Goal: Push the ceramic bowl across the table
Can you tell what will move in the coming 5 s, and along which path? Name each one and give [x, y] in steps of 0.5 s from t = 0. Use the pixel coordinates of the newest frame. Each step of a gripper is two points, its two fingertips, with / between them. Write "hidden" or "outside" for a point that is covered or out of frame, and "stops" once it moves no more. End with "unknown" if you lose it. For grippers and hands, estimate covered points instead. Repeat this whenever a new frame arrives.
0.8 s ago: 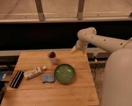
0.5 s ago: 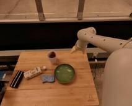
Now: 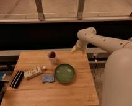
green ceramic bowl: [65, 74] [65, 74] [65, 74] [65, 74] [65, 74] [65, 74] [65, 74] [65, 74] [65, 74] [62, 74] [56, 75]
blue sponge: [48, 79] [48, 79] [48, 79] [48, 79] [48, 79] [48, 79] [48, 79] [48, 79] [48, 79] [47, 79] [41, 82]
robot's right gripper: [72, 53]/[82, 54] [72, 53]/[82, 54] [74, 54]/[81, 54] [77, 54]/[78, 54] [76, 58]/[76, 57] [75, 64]/[76, 64] [75, 64]/[76, 64] [80, 68]/[81, 67] [79, 72]/[80, 72] [75, 74]/[76, 74] [68, 73]/[69, 73]

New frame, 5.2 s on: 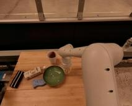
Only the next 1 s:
green ceramic bowl: [54, 75] [50, 78] [48, 78]
blue sponge: [39, 83] [34, 86] [32, 87]
robot's right gripper: [66, 73]/[67, 73] [61, 73]/[62, 73] [58, 73]/[58, 73]

